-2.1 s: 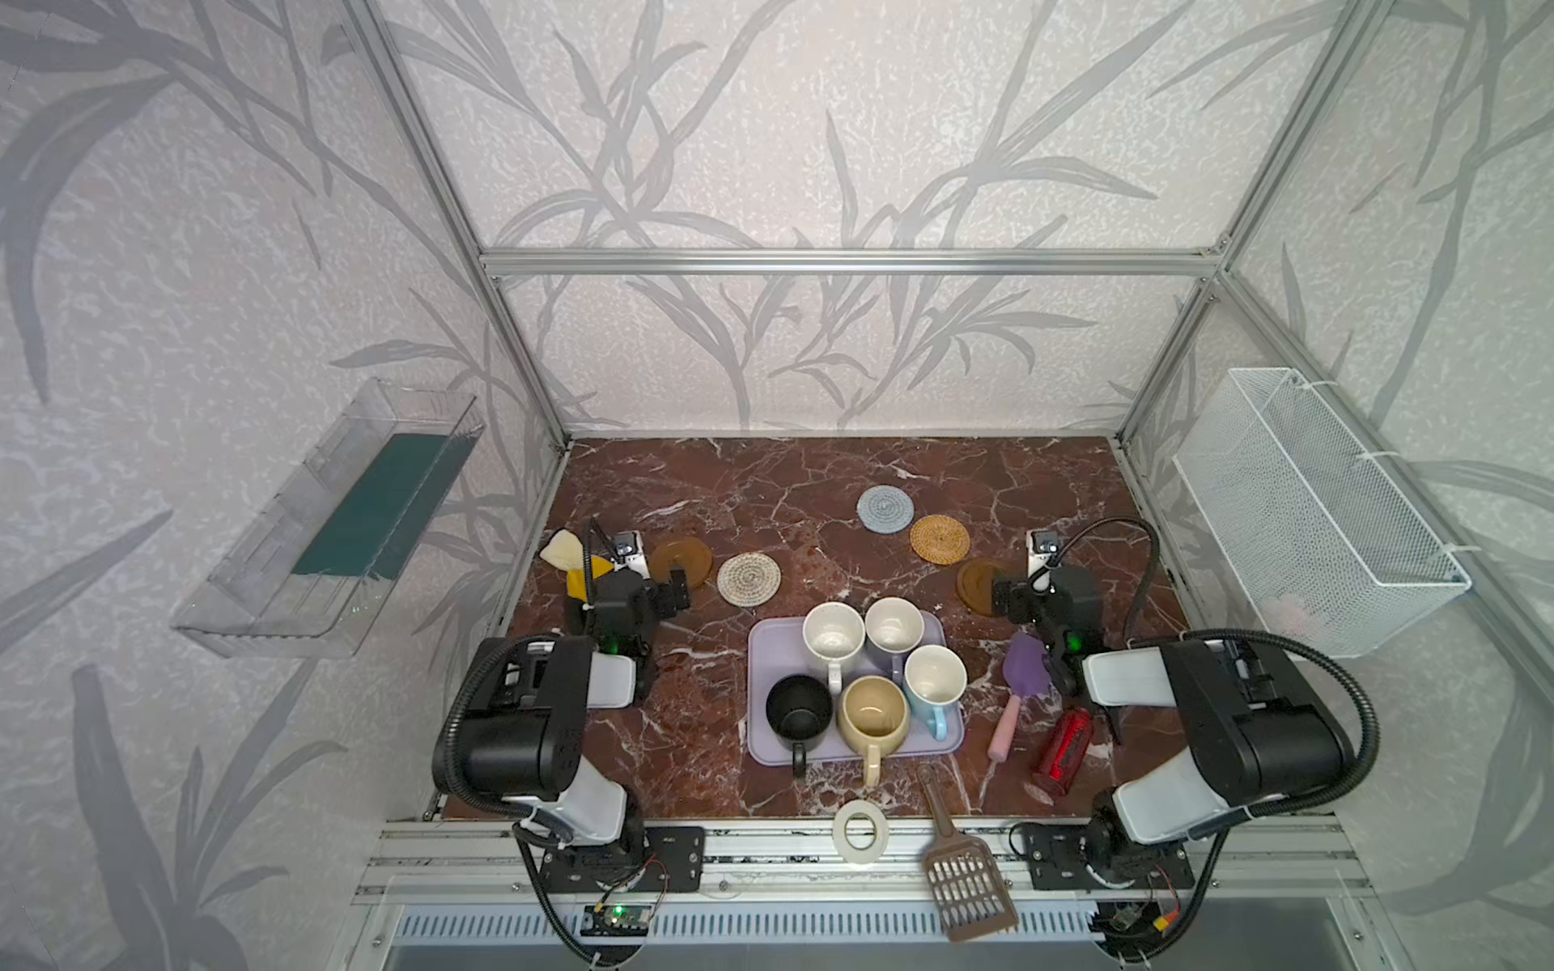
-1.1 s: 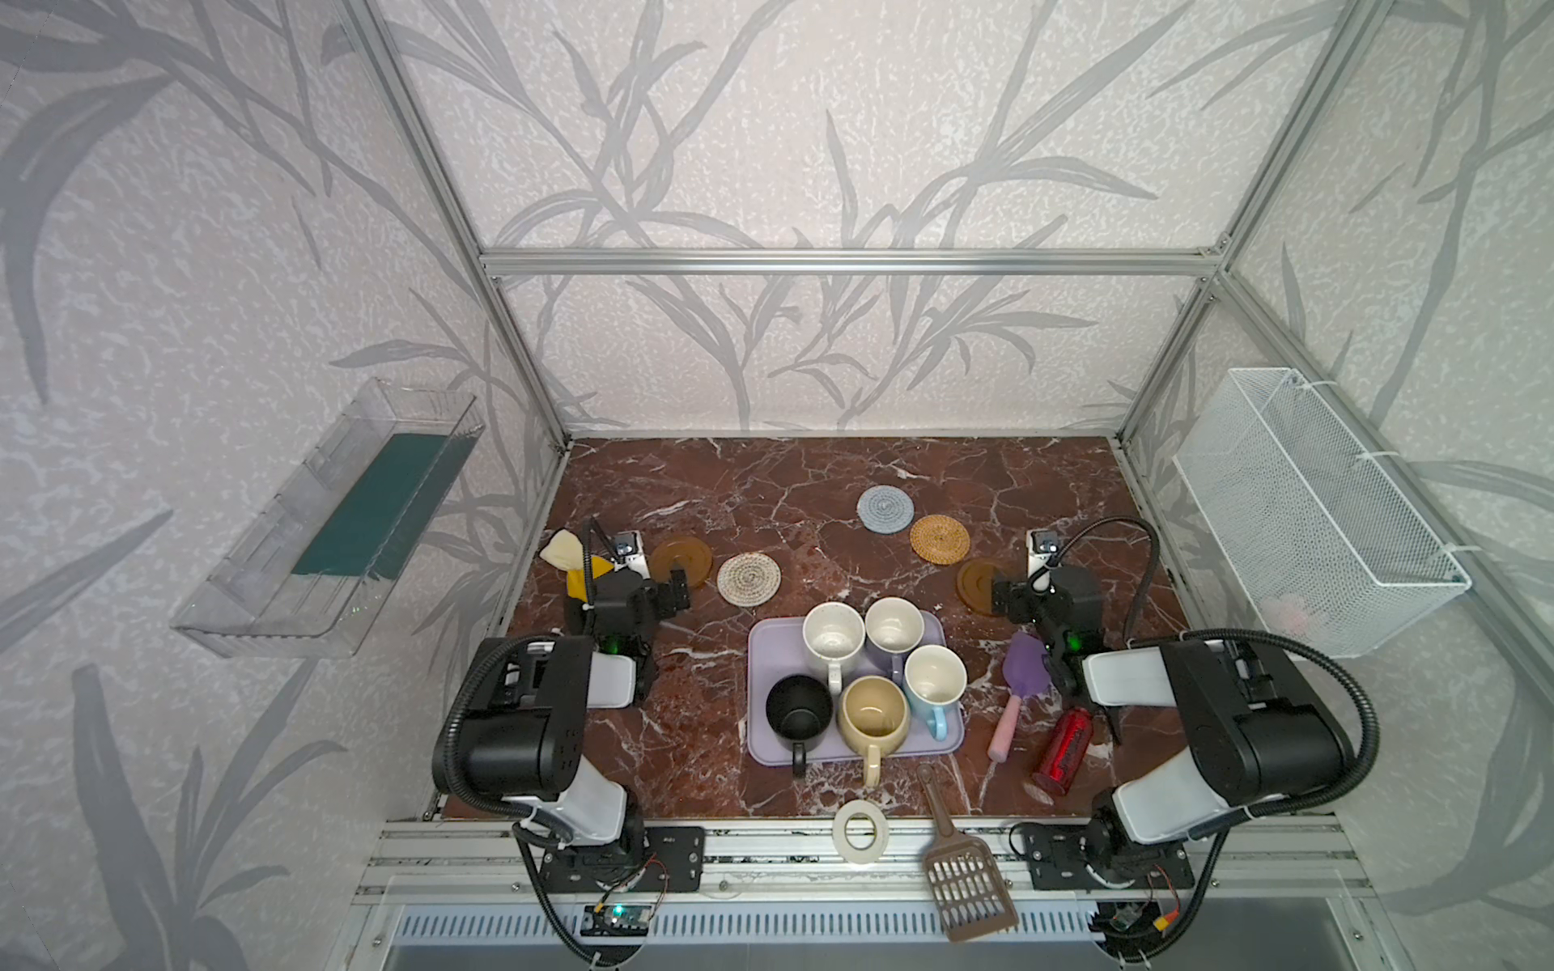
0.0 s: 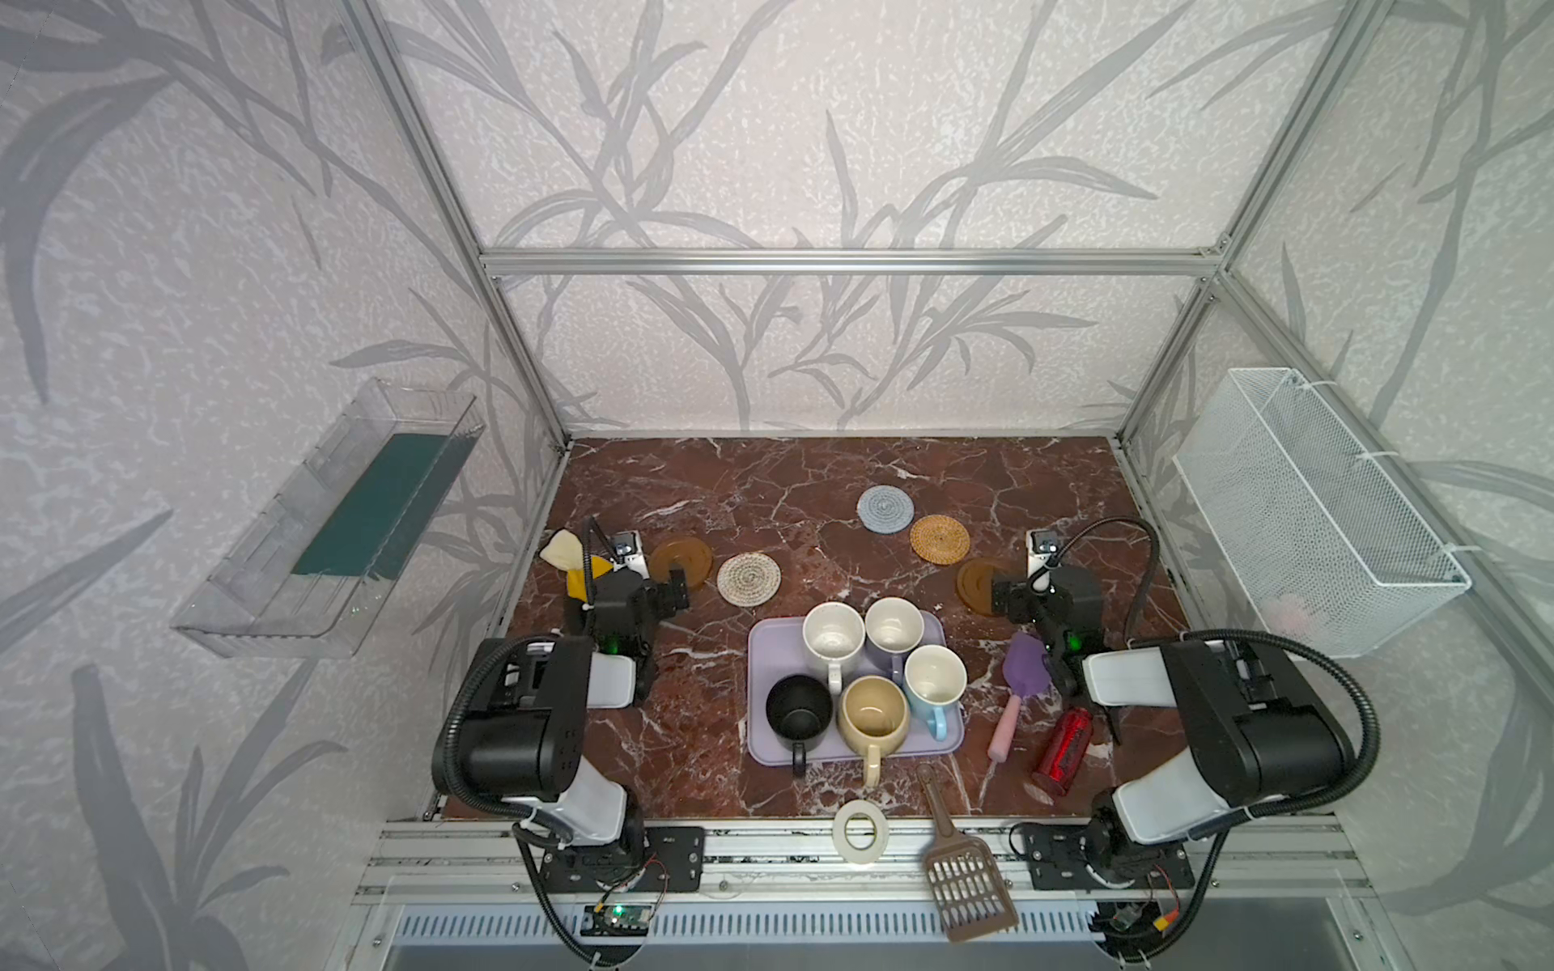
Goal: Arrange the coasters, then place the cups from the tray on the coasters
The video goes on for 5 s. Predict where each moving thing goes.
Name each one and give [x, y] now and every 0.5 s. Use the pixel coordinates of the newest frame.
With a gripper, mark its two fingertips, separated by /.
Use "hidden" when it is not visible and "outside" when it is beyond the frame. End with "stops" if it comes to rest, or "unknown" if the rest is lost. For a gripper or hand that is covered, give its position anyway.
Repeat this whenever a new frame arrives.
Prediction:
robot's left gripper: [613, 572]/[672, 564] [592, 550]/[655, 538] [612, 535]/[666, 508] [665, 561]/[714, 536] [679, 562]/[717, 547] [685, 569]/[721, 556] [710, 552]/[741, 541] [715, 549]/[748, 535] [705, 529]/[755, 506] [705, 599]/[742, 582] [723, 609]/[745, 599]
robot's right gripper: [997, 571]/[1056, 566] [1007, 542]/[1070, 538] [983, 542]/[1039, 540] [907, 556]/[962, 534] [887, 565]/[937, 542] [885, 565]/[934, 542] [878, 568]/[927, 547] [877, 572]/[925, 550] [883, 572]/[935, 548] [876, 583]/[927, 559] [875, 586]/[923, 562]

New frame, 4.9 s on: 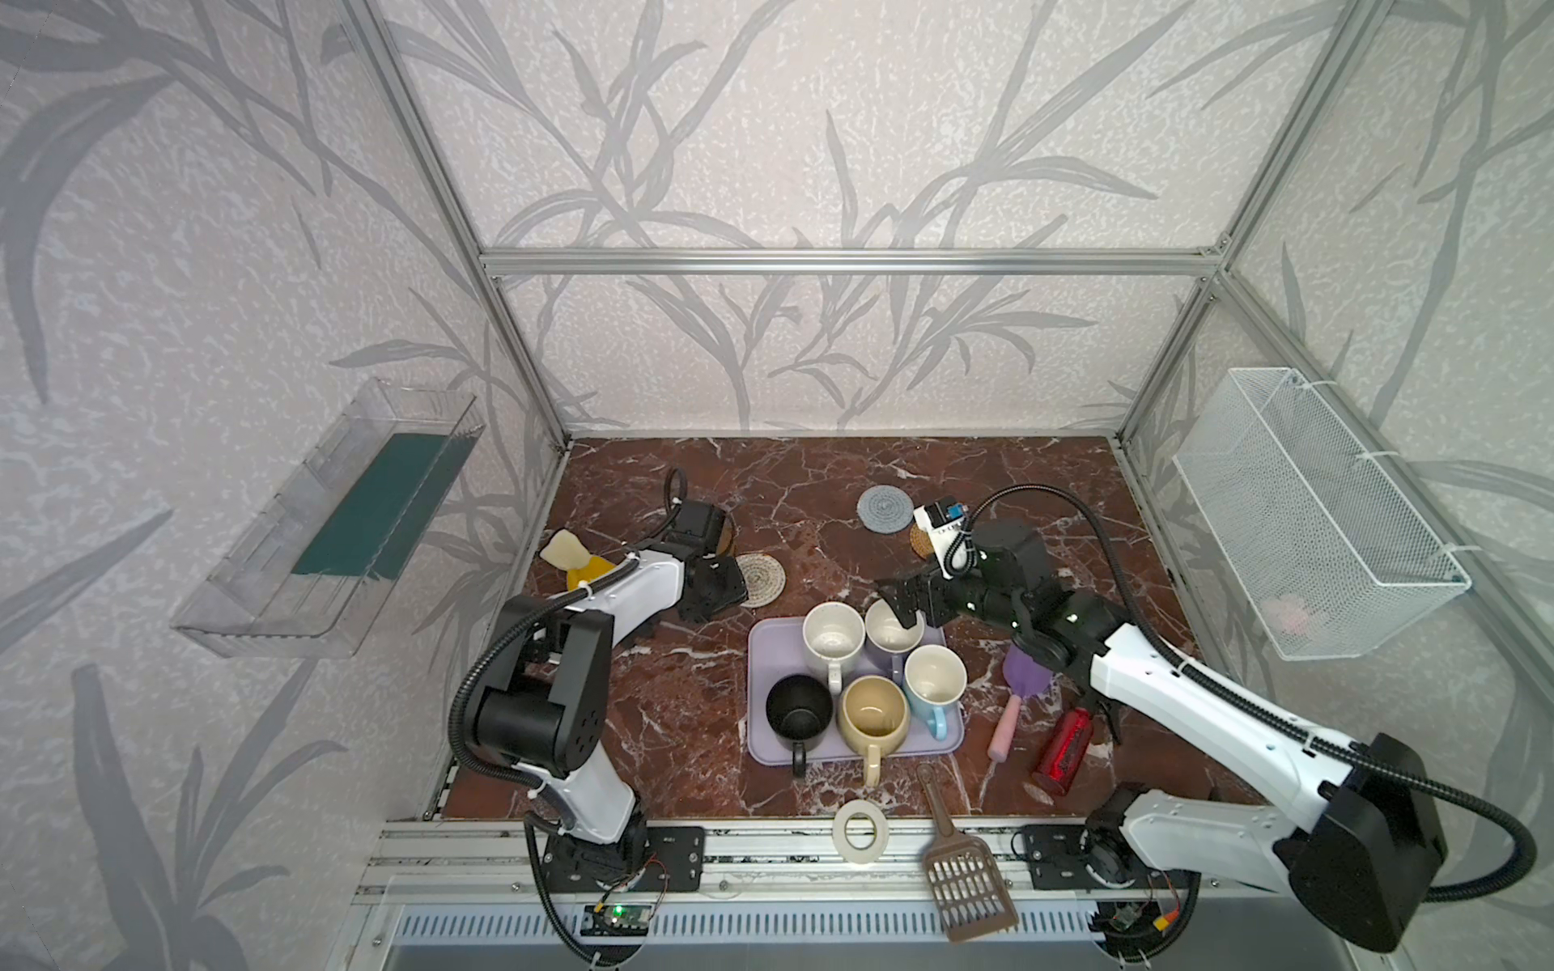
cream woven coaster: [753, 580] [762, 575] [777, 561] stops
robot's left gripper: [720, 606]/[744, 595] [740, 598]/[759, 589] [753, 581]/[771, 572] [751, 565]/[768, 558] [741, 559]/[756, 555] [741, 551]/[758, 546] [728, 527]/[784, 506] [746, 572]/[797, 553] [763, 564]/[808, 542] stops
robot's right gripper: [875, 586]/[923, 562] [875, 584]/[923, 561] [874, 584]/[923, 562] [872, 588]/[921, 567] [872, 588]/[921, 567] [871, 580]/[923, 560] [902, 535]/[957, 525] [880, 526]/[928, 515] [857, 511]/[889, 503] [852, 516]/[878, 509] [839, 530]/[858, 523]

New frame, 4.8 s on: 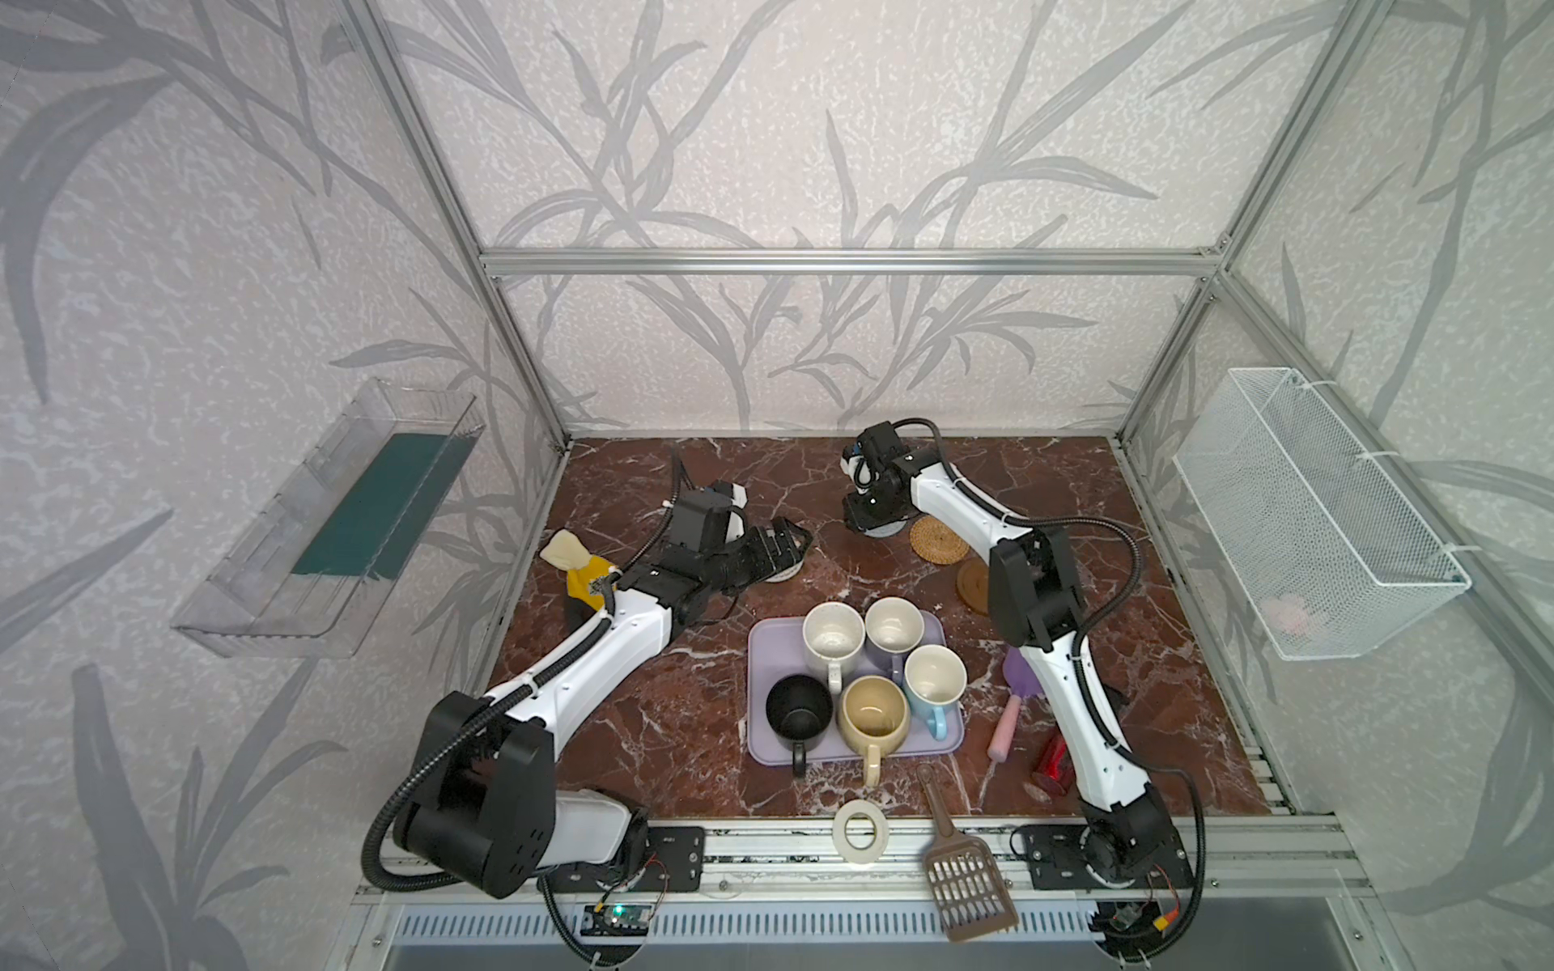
blue-grey woven coaster: [879, 515] [867, 532] [861, 546] stops
robot's left gripper: [767, 562]/[811, 538] [755, 564]/[800, 539] [755, 565]/[800, 538] [758, 564]/[803, 537] [760, 564]/[804, 536] [762, 564]/[804, 534] [786, 562]/[831, 537] [812, 546]/[859, 525] [823, 550]/[873, 532] stops
robot's right gripper: [844, 525]/[866, 518] [835, 544]/[852, 538] [832, 560]/[847, 554] [830, 564]/[846, 558] [825, 559]/[849, 550] [838, 500]/[888, 483] [909, 515]/[959, 515] [908, 530]/[939, 528] [911, 533]/[938, 531] [909, 543]/[934, 541] [903, 549]/[925, 547]

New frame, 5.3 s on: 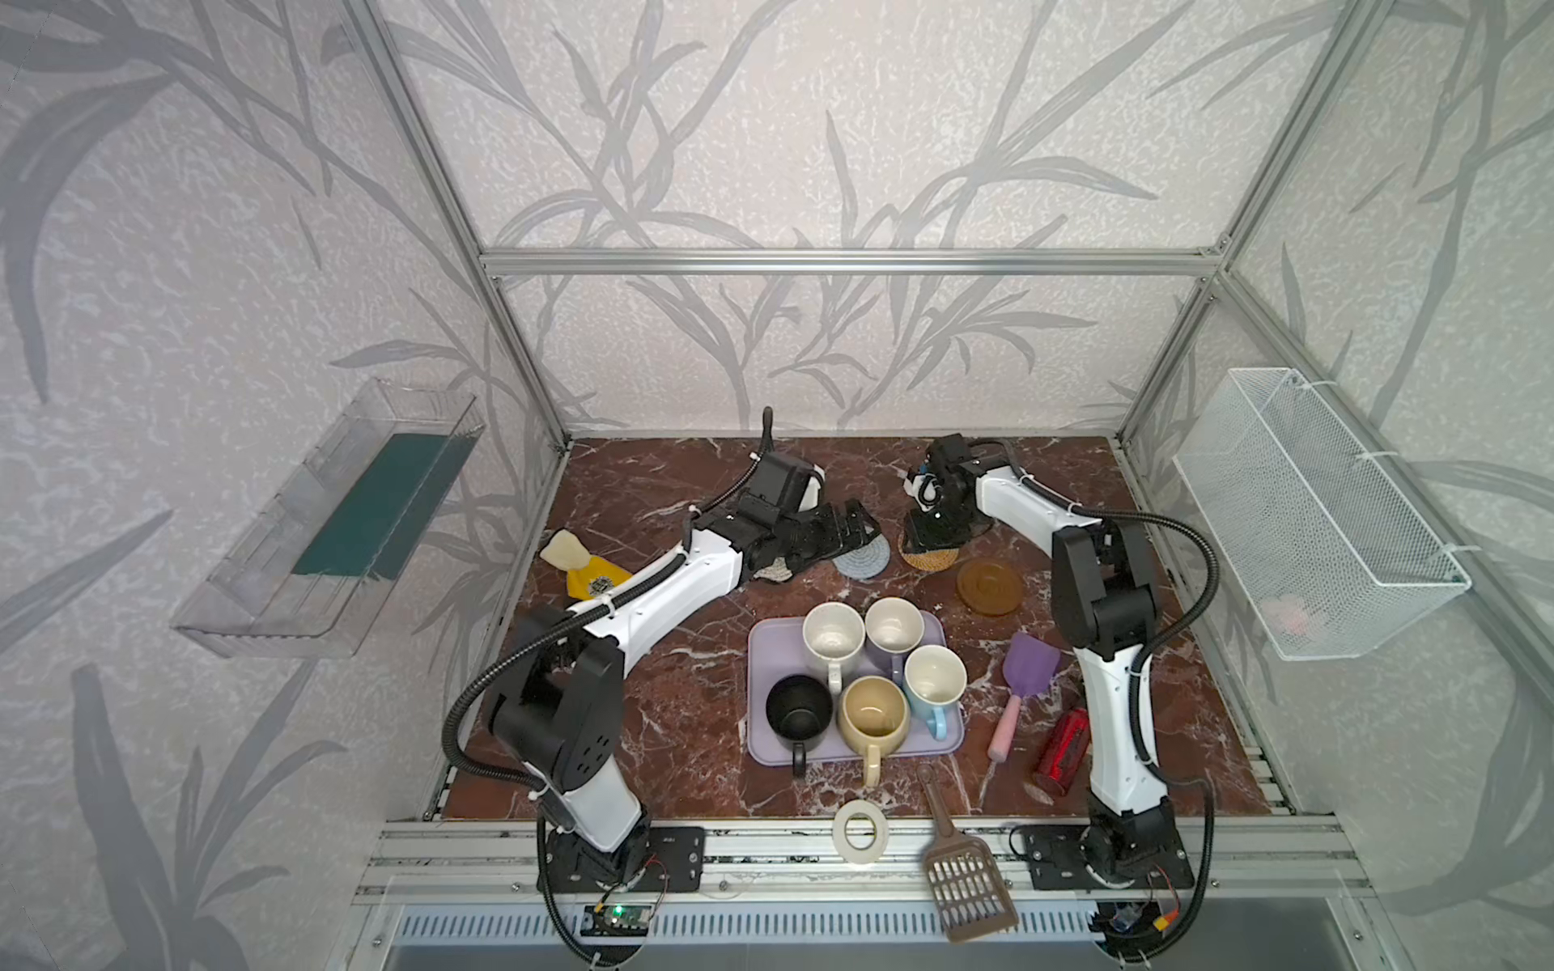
brown wooden coaster: [988, 585] [988, 585] [988, 585] [988, 585] [988, 585] [988, 585] [989, 586] [994, 587] [1005, 579] [1009, 561] [1007, 555]
robot's left gripper: [833, 550]/[881, 530] [830, 553]/[877, 532] [822, 532]/[871, 513] [859, 565]/[909, 554] [885, 586]/[938, 579] [893, 576]/[950, 573] [890, 579]/[948, 577] [892, 578]/[949, 576] [890, 580]/[946, 577] stops
robot's right gripper: [901, 550]/[923, 547] [900, 549]/[930, 544] [921, 511]/[976, 499] [950, 571]/[1007, 566] [954, 592]/[1001, 591] [955, 612]/[991, 611] [954, 600]/[987, 597] [962, 597]/[987, 593] [974, 580]/[995, 578] [975, 562]/[994, 559] [972, 555]/[990, 552]

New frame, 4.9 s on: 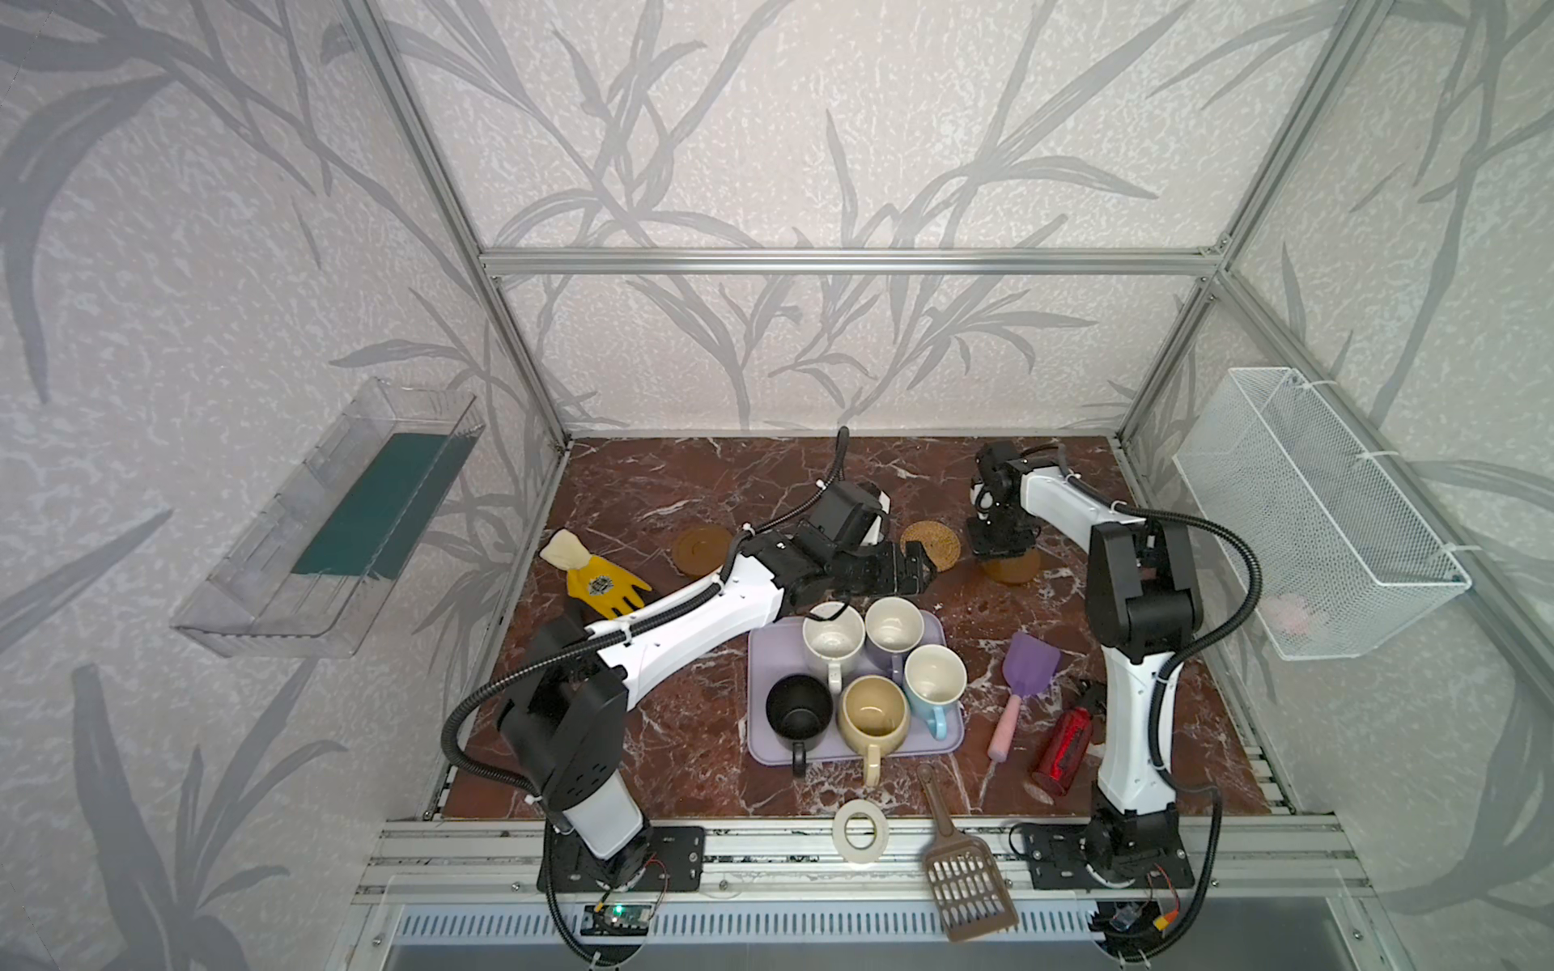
robot's left gripper: [881, 579]/[936, 573] [879, 582]/[933, 575] [877, 581]/[931, 574] [868, 579]/[923, 572] [835, 571]/[894, 565] [795, 617]/[850, 615] [809, 649]/[843, 650] [820, 668]/[848, 670] stops
robot's right gripper: [974, 559]/[993, 557] [971, 553]/[990, 551] [971, 554]/[989, 551] [958, 555]/[998, 548] [970, 519]/[1031, 510] [948, 590]/[1001, 580] [927, 622]/[975, 614] stops

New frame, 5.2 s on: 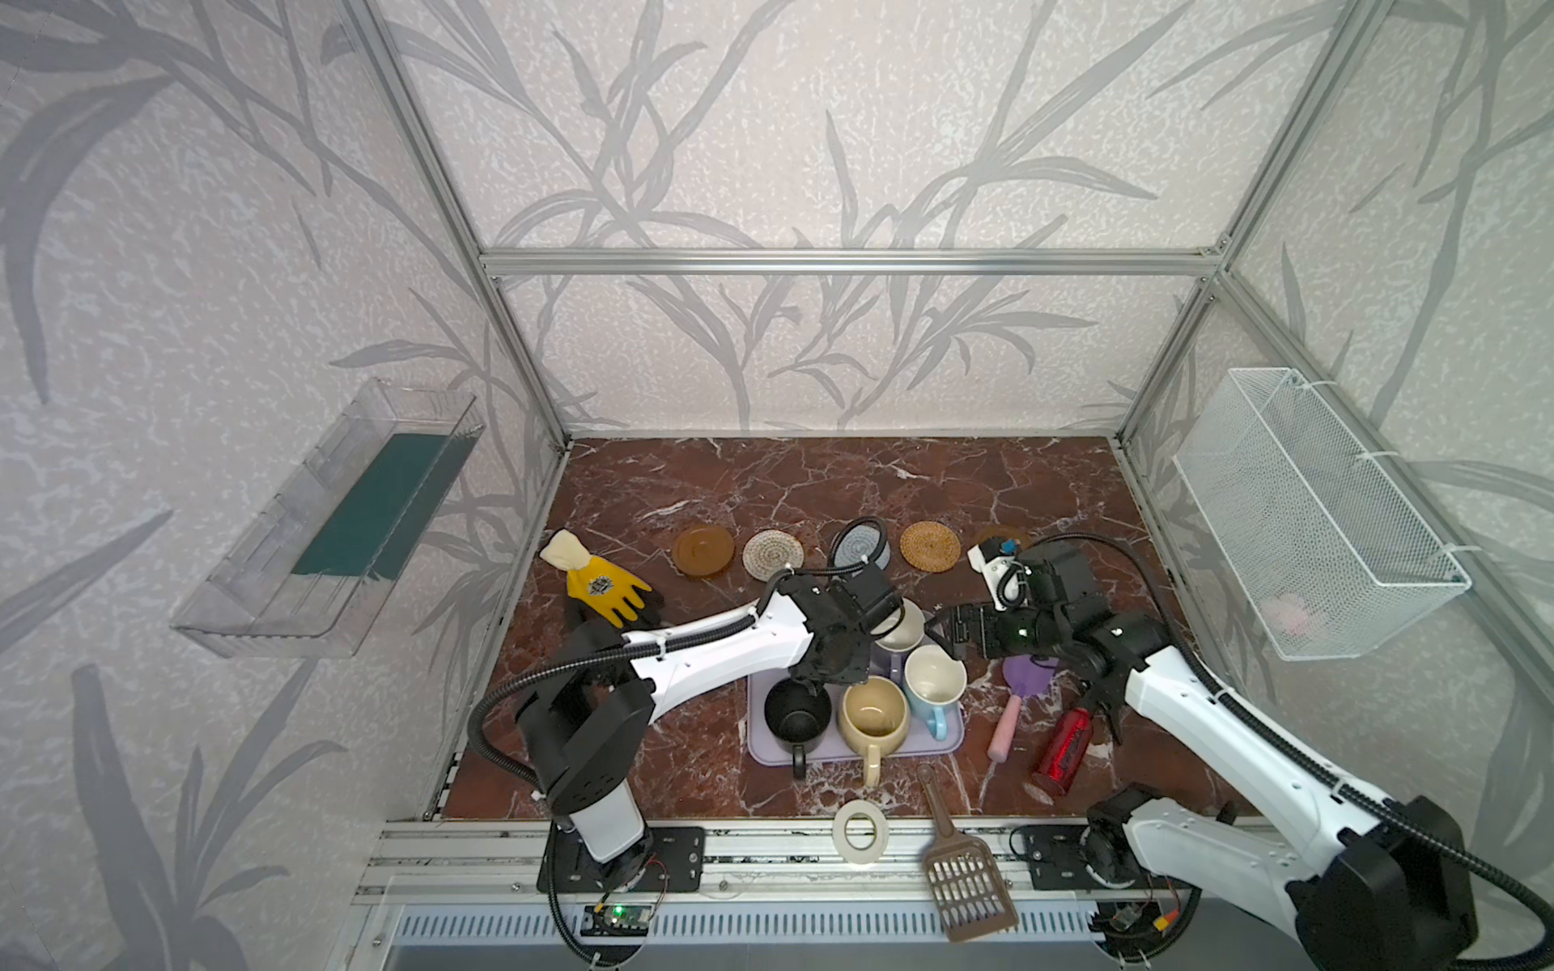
white mug: hidden hidden hidden hidden hidden [739, 547] [710, 531] stops
robot's left gripper: [827, 667]/[844, 668] [826, 663]/[838, 665] [803, 657]/[814, 659] [791, 634]/[802, 634] [751, 611]/[763, 611] [714, 582]/[725, 581] [699, 561]/[709, 561] stops
robot's right gripper: [925, 629]/[973, 624] [925, 631]/[974, 626] [924, 628]/[972, 622] [903, 631]/[947, 616] [853, 627]/[893, 603] [795, 593]/[837, 572] [764, 580]/[805, 561] [765, 584]/[804, 567] [766, 590]/[805, 574] stops

